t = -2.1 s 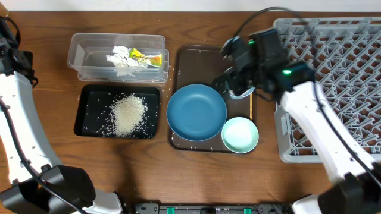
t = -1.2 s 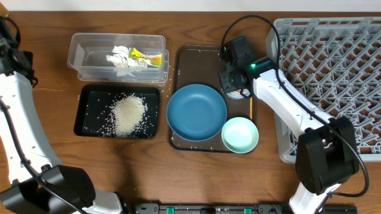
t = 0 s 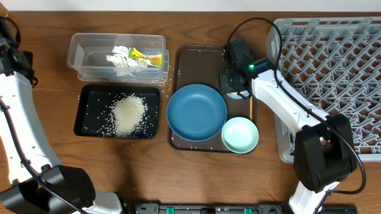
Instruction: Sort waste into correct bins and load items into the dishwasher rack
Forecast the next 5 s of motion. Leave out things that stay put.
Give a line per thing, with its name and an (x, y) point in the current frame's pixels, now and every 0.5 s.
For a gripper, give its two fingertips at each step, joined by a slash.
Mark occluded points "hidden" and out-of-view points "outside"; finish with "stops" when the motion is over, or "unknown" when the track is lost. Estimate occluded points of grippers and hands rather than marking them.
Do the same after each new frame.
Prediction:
pink cup: (238, 82) (271, 58) (309, 32) (318, 46) (324, 49) (338, 46) (340, 47) (339, 48) (338, 50) (339, 61) (339, 63)
right gripper: (229, 83)/(232, 83) (268, 58)/(271, 60) (314, 33)/(315, 36) (326, 44)/(328, 48) (332, 48)/(333, 51) (344, 46)/(346, 49) (347, 49)/(348, 53) (347, 52)/(347, 56) (347, 55)/(345, 60) outside (338, 46)/(345, 53)

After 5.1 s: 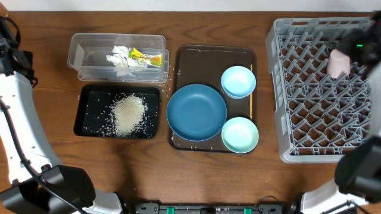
light blue bowl: (239, 82) (239, 82) (239, 82) (239, 82) (239, 82) (239, 82) (239, 78) (240, 73) (256, 59) (339, 34) (371, 29)
right gripper: (338, 46)/(345, 53) (328, 51)/(334, 55) (328, 55)/(334, 58) (322, 42)/(328, 47) (279, 49)/(288, 52) (214, 75)/(226, 76) (217, 73)/(226, 74) (219, 71)/(225, 71) (238, 57)/(241, 58) (334, 30)/(337, 33) (374, 27)/(377, 31)

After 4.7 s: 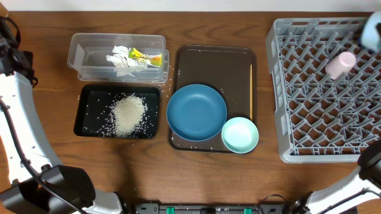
light blue bowl: (374, 31) (370, 29) (367, 32) (370, 38) (373, 46) (373, 56) stops
right gripper: (377, 27)/(380, 30) (373, 27)/(376, 31) (371, 30)/(374, 33) outside outside outside outside outside (339, 4)/(346, 23) (341, 13)/(350, 33) (363, 27)/(369, 33)

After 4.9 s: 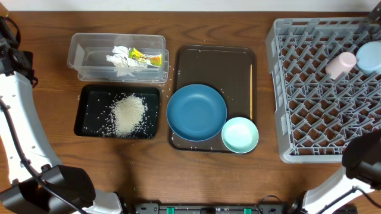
right gripper: (363, 25)/(369, 31) (361, 35)/(368, 41) (359, 44)/(366, 49) (360, 49)/(366, 52) (363, 50)/(369, 53) (367, 51)/(372, 54) (369, 48)/(374, 52) (370, 44)/(376, 49) (369, 47)/(375, 52) (366, 51)/(372, 56) (364, 51)/(371, 55)

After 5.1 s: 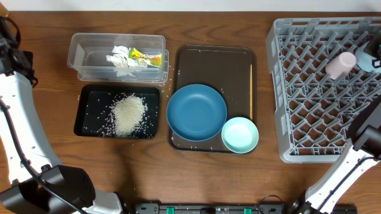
mint green bowl: (240, 135) (240, 135) (240, 135) (240, 135) (240, 135) (240, 135) (241, 135) (245, 136) (245, 113) (313, 52) (313, 13)
right gripper: (364, 51)/(370, 55) (369, 55)/(375, 59) (349, 30)/(356, 37) (255, 59)/(264, 63) (210, 97)/(220, 108) (209, 141)/(227, 133) (218, 146)/(232, 139) (226, 142)/(233, 139) (226, 117)/(229, 115) (294, 55)/(298, 57) (301, 22)/(304, 25)

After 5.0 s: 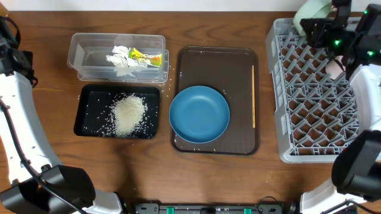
mint green bowl: (313, 13) (308, 23) (307, 32) (312, 43) (311, 51) (311, 51) (311, 51) (310, 52) (312, 54) (313, 57) (313, 57)
right gripper: (301, 22)/(304, 25) (297, 29)/(300, 32) (299, 34)/(302, 37) (310, 38)/(312, 42) (335, 37)/(338, 50) (312, 45)/(317, 50) (305, 48)/(309, 52) (301, 51)/(305, 54) (305, 52)/(310, 55) (314, 54)/(319, 58) (308, 46)/(314, 50)

